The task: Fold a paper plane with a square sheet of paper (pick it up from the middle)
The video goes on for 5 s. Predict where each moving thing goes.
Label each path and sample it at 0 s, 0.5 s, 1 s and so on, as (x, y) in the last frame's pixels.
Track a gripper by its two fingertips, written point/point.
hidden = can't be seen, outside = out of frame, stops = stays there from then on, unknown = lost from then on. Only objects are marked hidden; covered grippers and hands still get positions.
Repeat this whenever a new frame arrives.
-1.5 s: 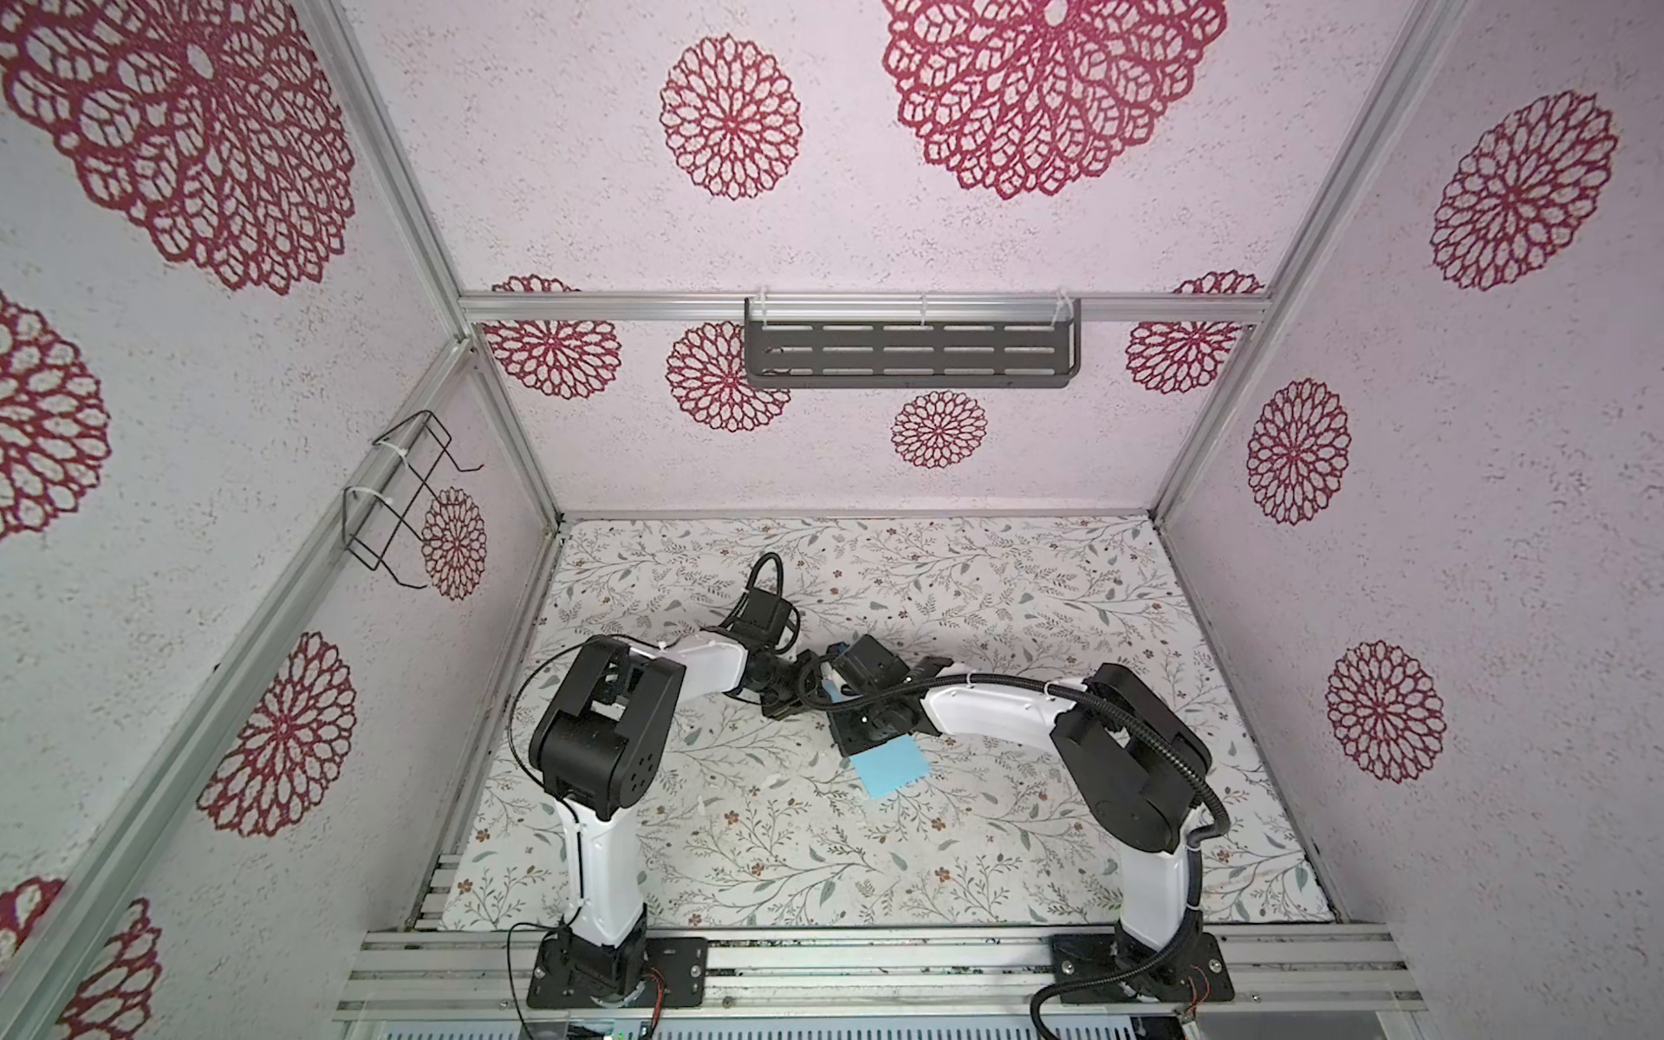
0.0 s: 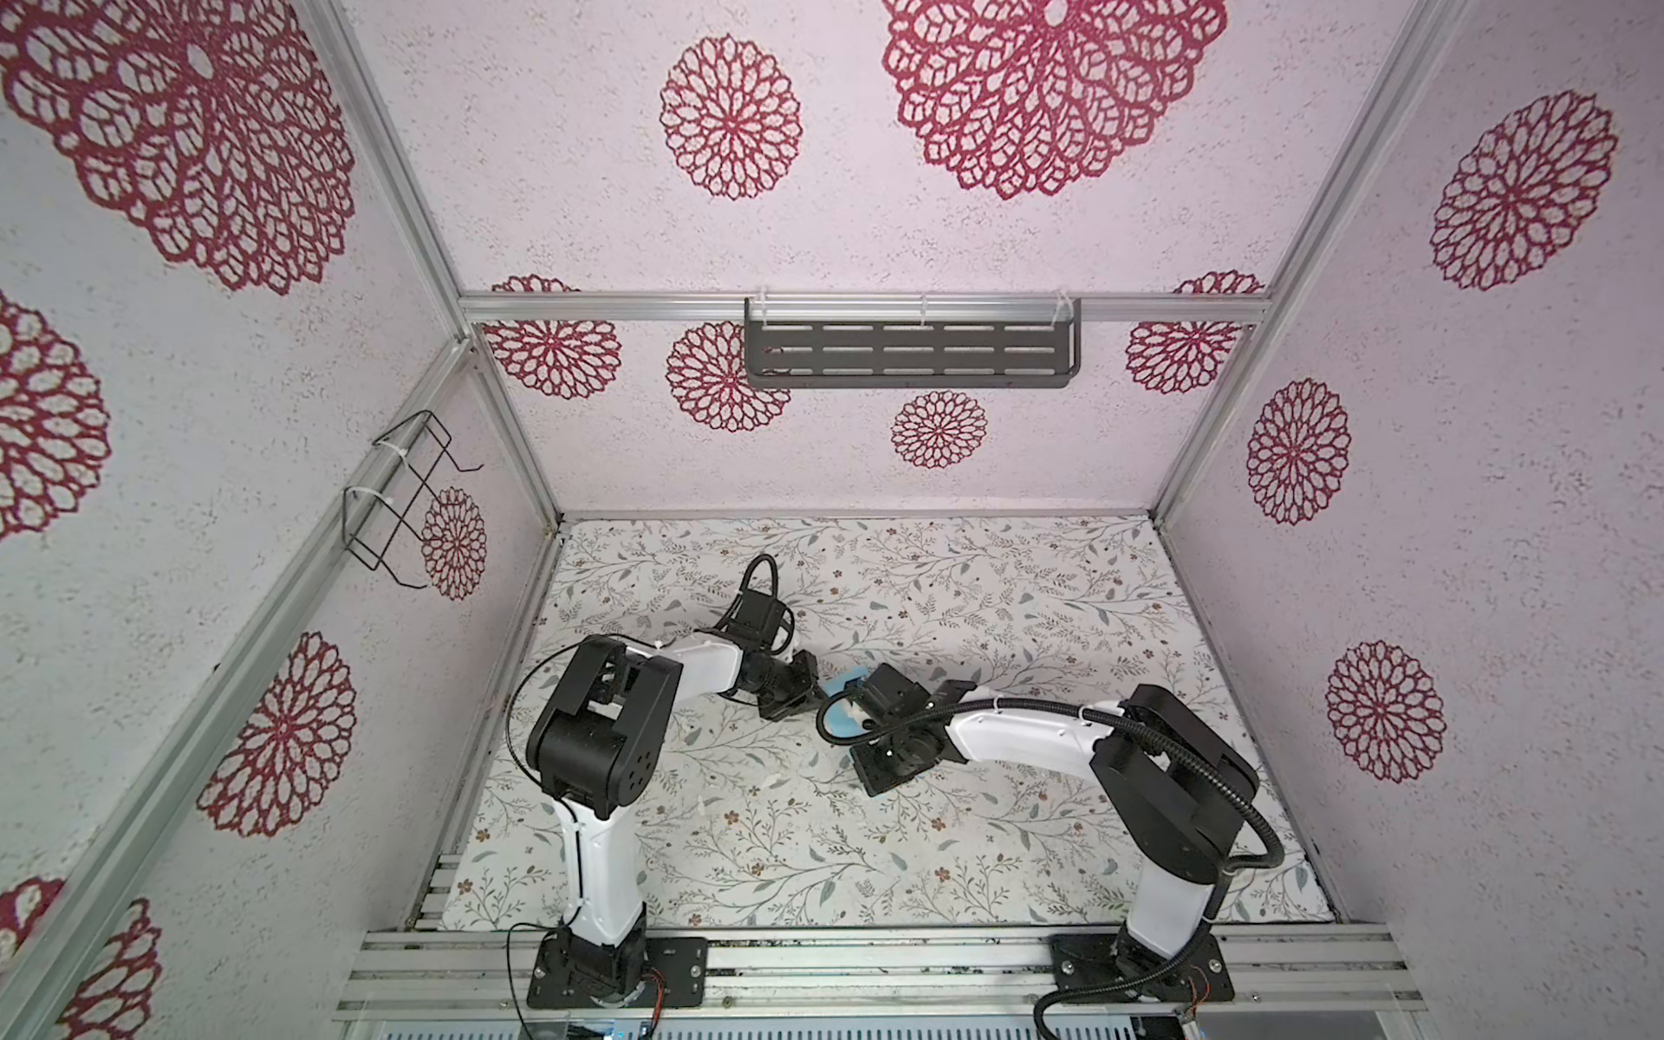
robot's left gripper: (824, 702)/(824, 701) (824, 702)/(824, 702) (825, 698)/(825, 697) (819, 695)/(820, 695) (810, 691)/(811, 691) (790, 678)/(800, 675) (802, 697)/(823, 683) (816, 697)/(837, 682) (831, 674)/(852, 662) (857, 680)/(862, 676) (852, 700)/(855, 699)
robot's right gripper: (863, 782)/(867, 780) (869, 801)/(872, 800) (868, 746)/(876, 744) (866, 750)/(874, 749) (869, 761)/(877, 759) (866, 750)/(884, 750) (902, 729)/(932, 734) (901, 752)/(929, 759) (894, 759)/(919, 773) (901, 743)/(926, 761) (903, 748)/(927, 766)

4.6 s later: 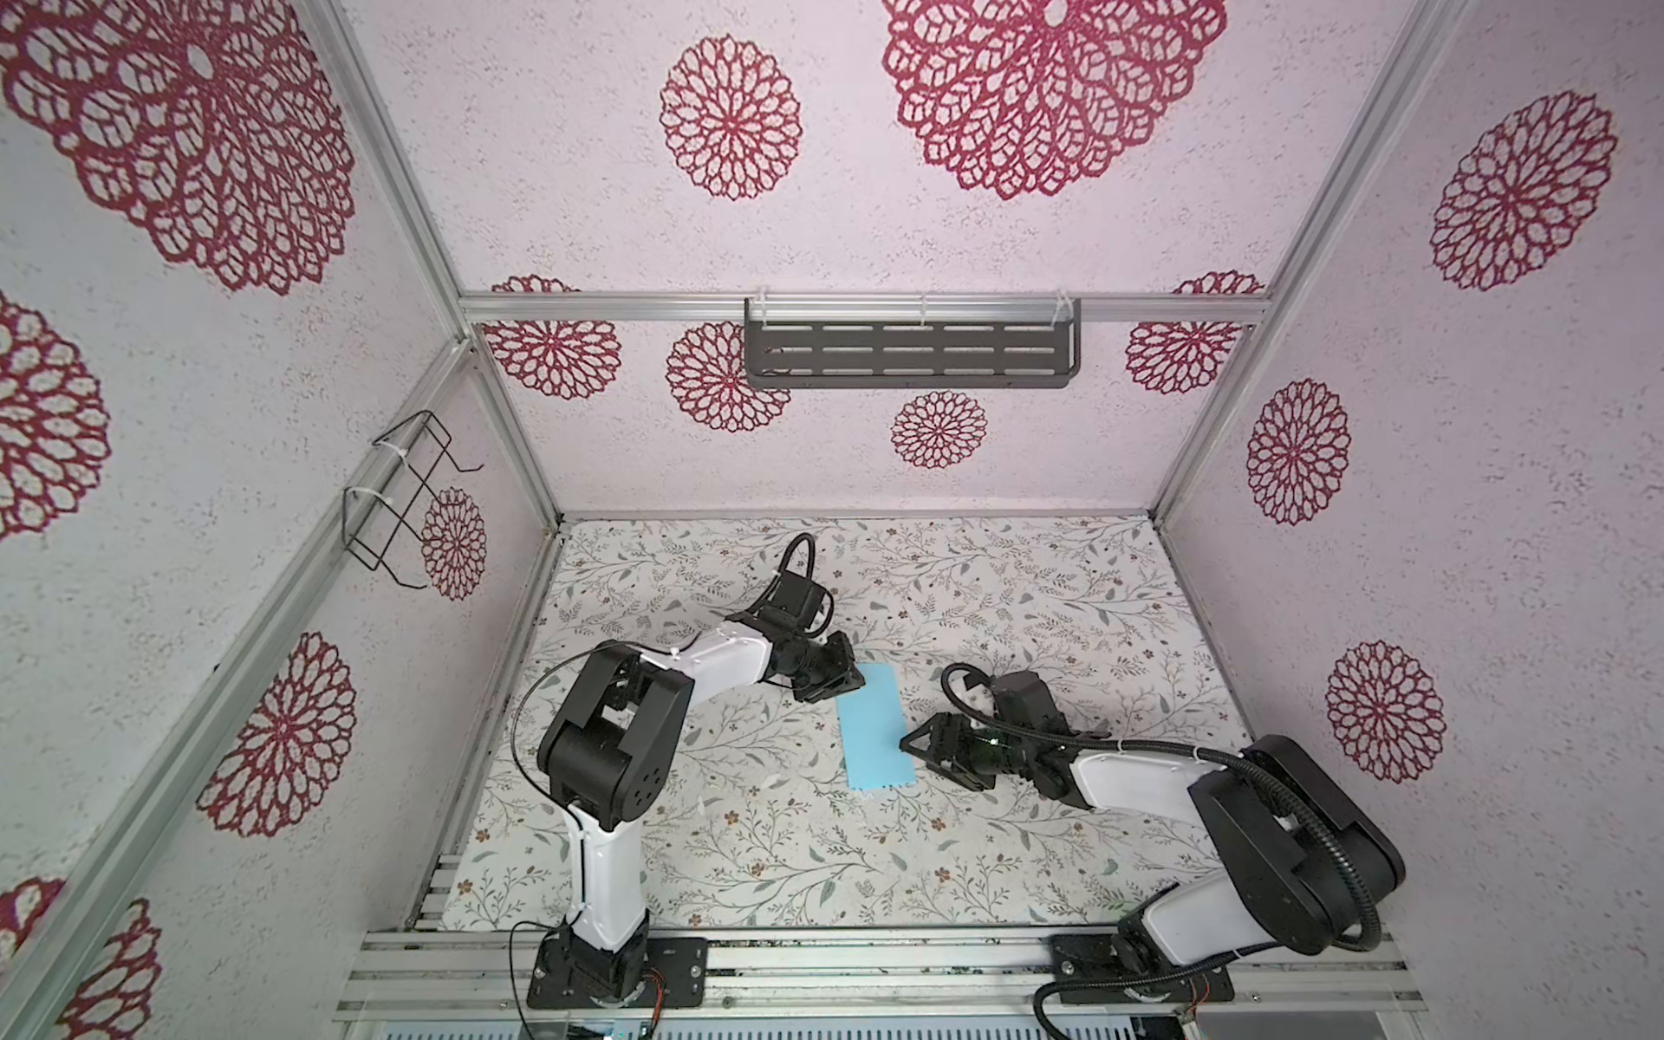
robot's right gripper: (901, 744)/(926, 762) (902, 748)/(926, 767) (901, 751)/(924, 769) (901, 751)/(924, 769) (900, 752)/(923, 769) (897, 752)/(912, 765) (906, 758)/(906, 759) (909, 759)/(910, 760) (900, 751)/(901, 752) (876, 744)/(877, 745) (866, 732)/(867, 732)

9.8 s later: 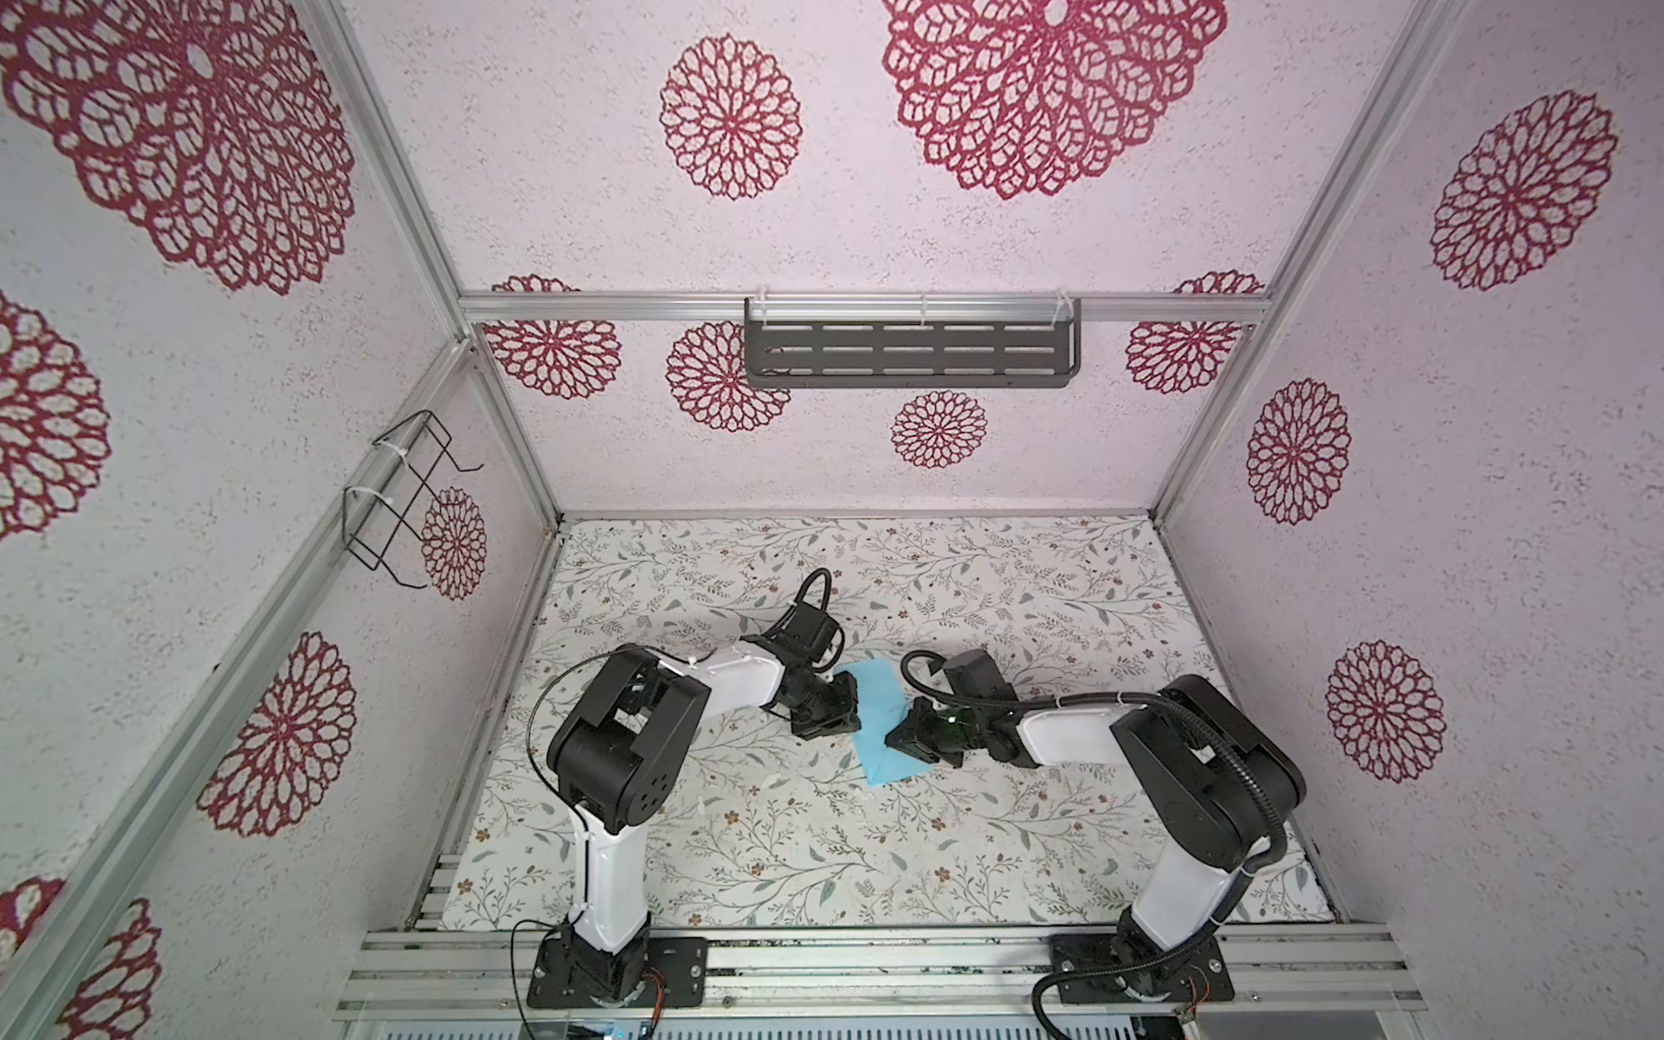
robot's left gripper: (857, 728)/(857, 728) (859, 727)/(859, 727) (858, 727)/(859, 727) (858, 727)/(859, 727) (858, 727)/(859, 727) (859, 727)/(859, 727) (859, 727)/(859, 727) (859, 724)/(859, 724) (879, 715)/(887, 713) (884, 739)/(886, 739) (882, 742)/(884, 742)
robot's right gripper: (887, 740)/(889, 741) (884, 709)/(887, 710) (887, 725)/(890, 726) (909, 711)/(912, 712) (901, 714)/(904, 715) (911, 701)/(914, 702) (892, 721)/(895, 722) stops

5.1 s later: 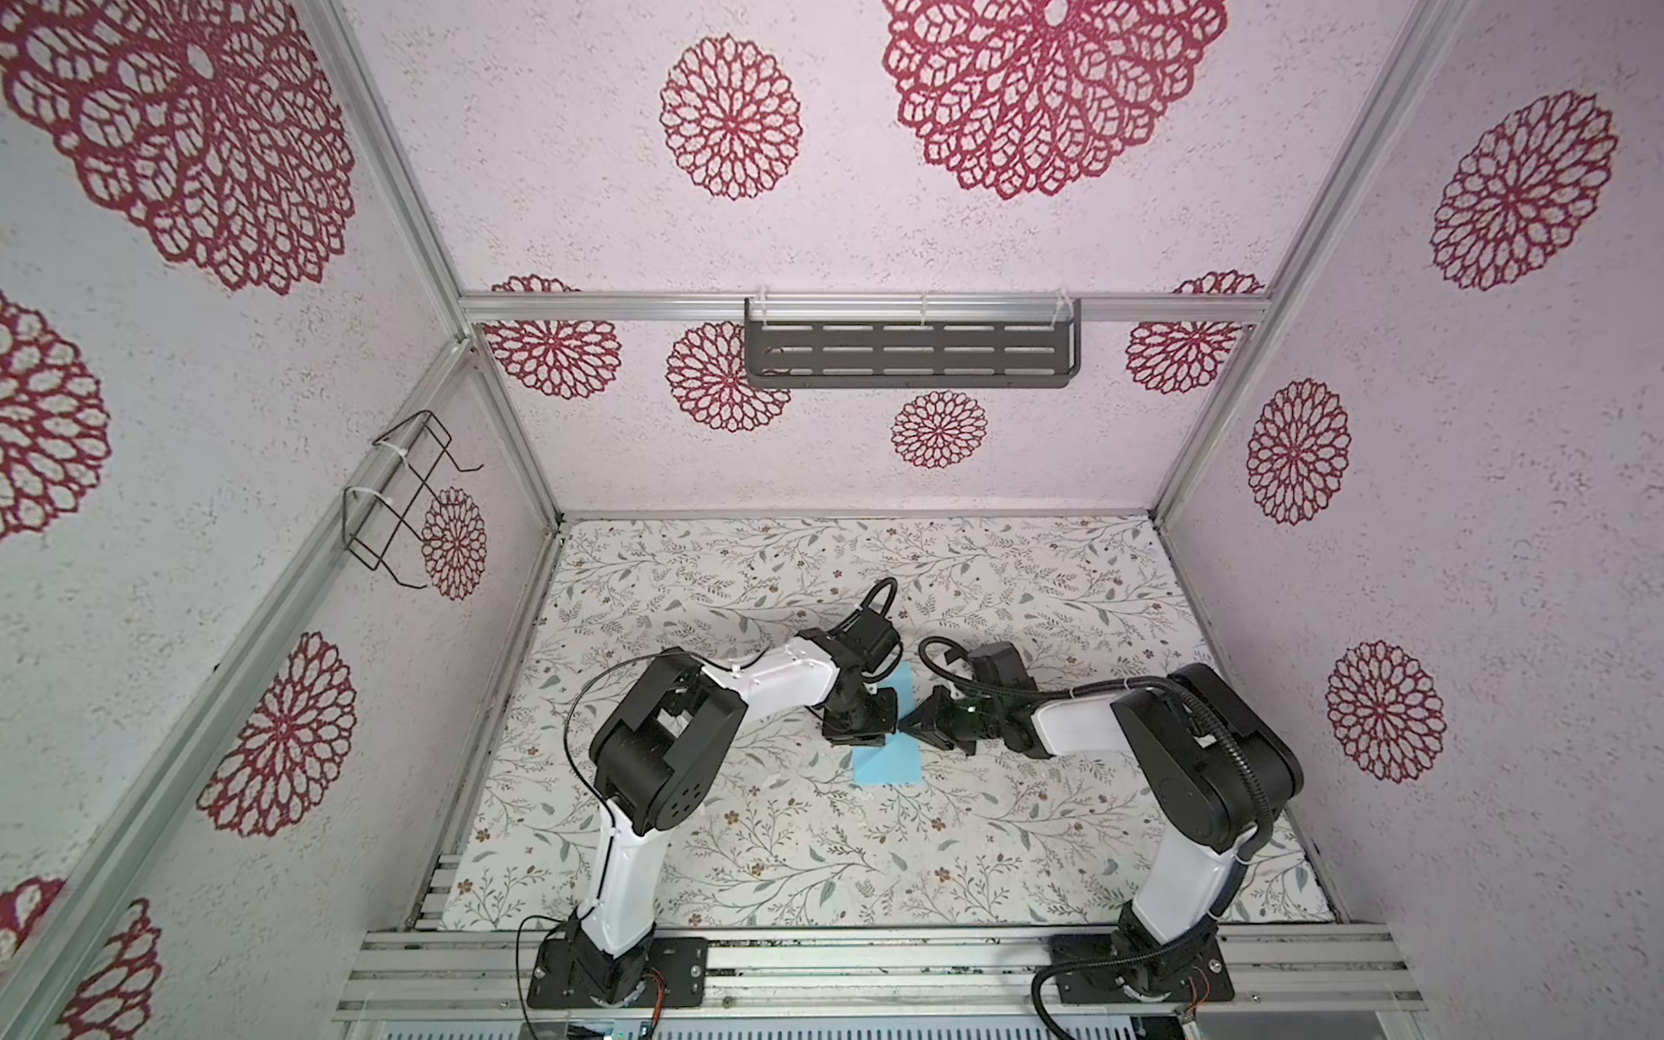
robot's left gripper: (882, 744)/(884, 744) (881, 746)/(883, 746) (887, 745)/(888, 745) (886, 748)/(887, 748) (871, 761)/(872, 761) (862, 771)/(863, 771) (847, 788)/(848, 788) (869, 737)/(869, 737) stops

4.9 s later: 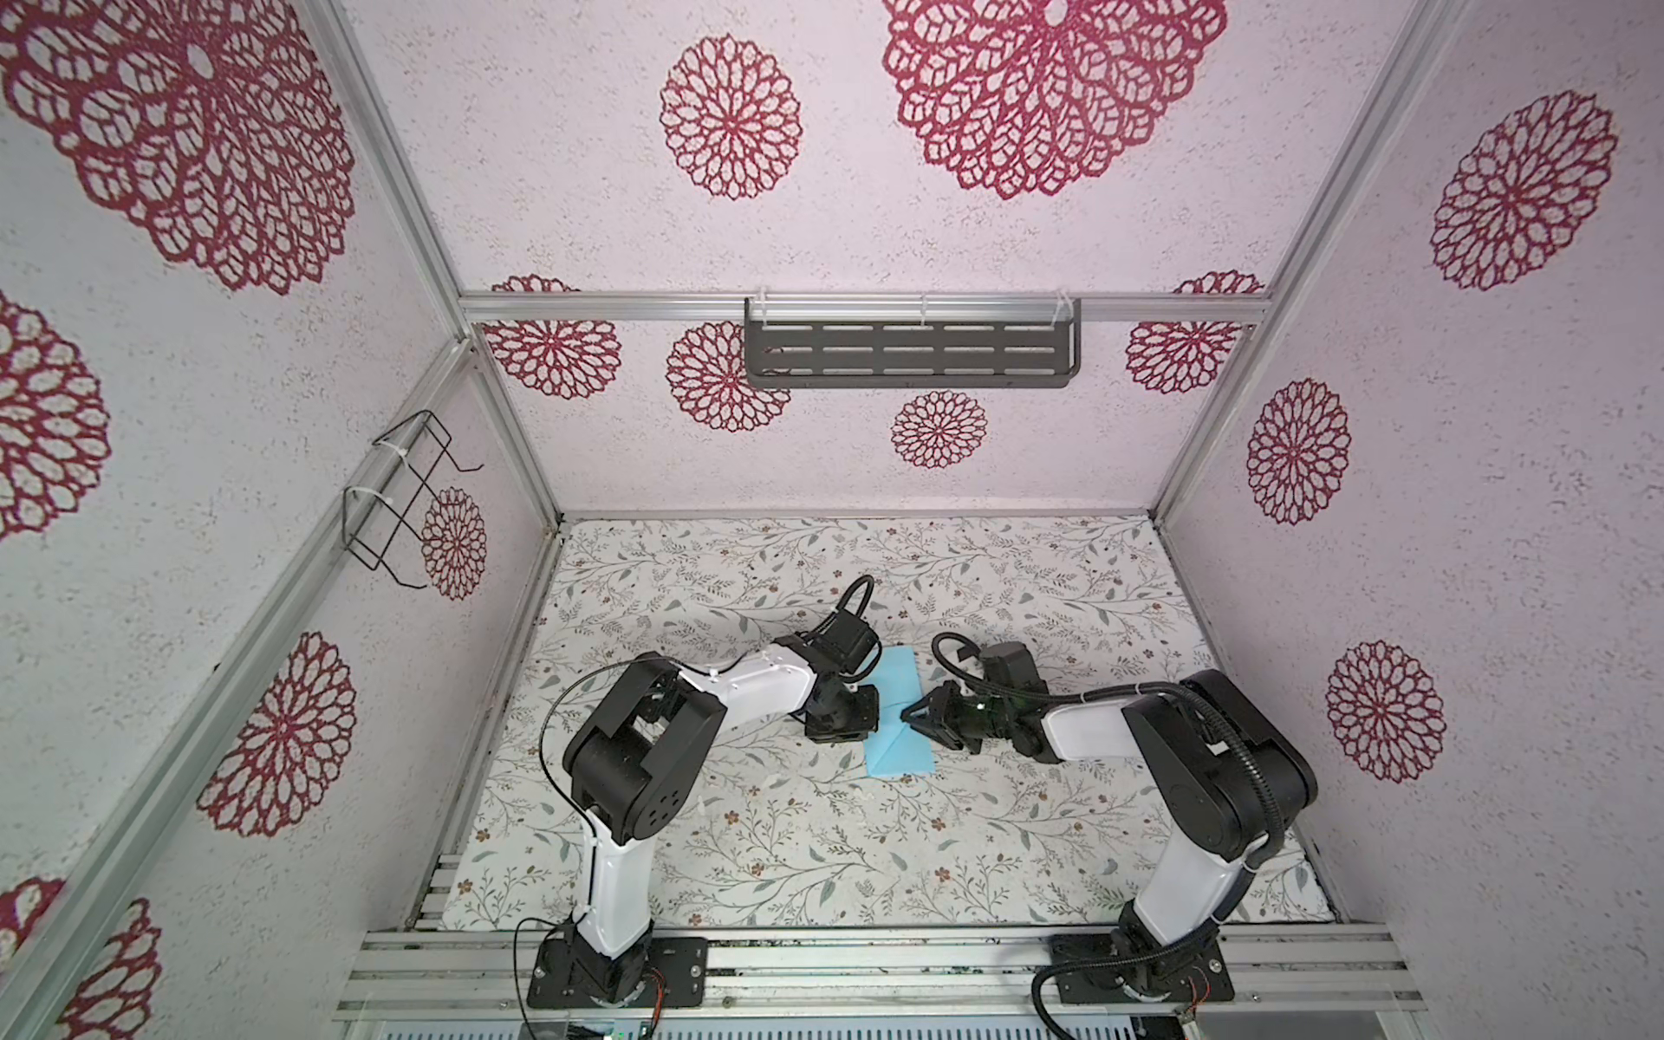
light blue folded paper: (897, 712) (893, 706) (886, 673) (884, 636) (883, 629) (880, 628) (881, 633) (847, 640) (792, 660) (803, 684) (811, 699)
robot's left gripper: (863, 734)/(863, 734) (850, 729)/(856, 728) (829, 693)/(866, 667) (862, 664)/(883, 639) (867, 672)/(887, 639) (876, 662)/(889, 634) (877, 652)/(882, 641) (859, 662)/(861, 661) (752, 667)/(753, 667) (790, 699)/(805, 704) (804, 702)/(847, 700)
robot's right gripper: (902, 715)/(911, 723) (895, 712)/(896, 713) (891, 657)/(892, 658) (890, 630)/(890, 630) (892, 622)/(892, 623) (890, 624)/(890, 624) (893, 632)/(893, 634) (918, 637)/(931, 652) (955, 642)/(984, 656) (962, 657)/(1001, 674) (954, 661)/(991, 677)

